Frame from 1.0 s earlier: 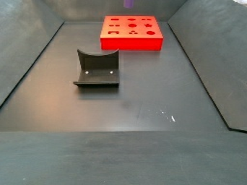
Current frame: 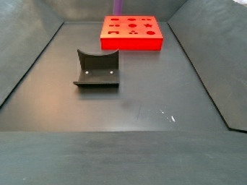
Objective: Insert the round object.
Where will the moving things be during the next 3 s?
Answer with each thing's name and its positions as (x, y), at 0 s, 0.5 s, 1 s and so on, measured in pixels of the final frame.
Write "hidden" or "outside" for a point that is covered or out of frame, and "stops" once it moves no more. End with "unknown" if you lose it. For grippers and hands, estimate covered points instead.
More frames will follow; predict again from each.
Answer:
purple round peg: (118, 7) (129, 9) (131, 11) (133, 12) stops

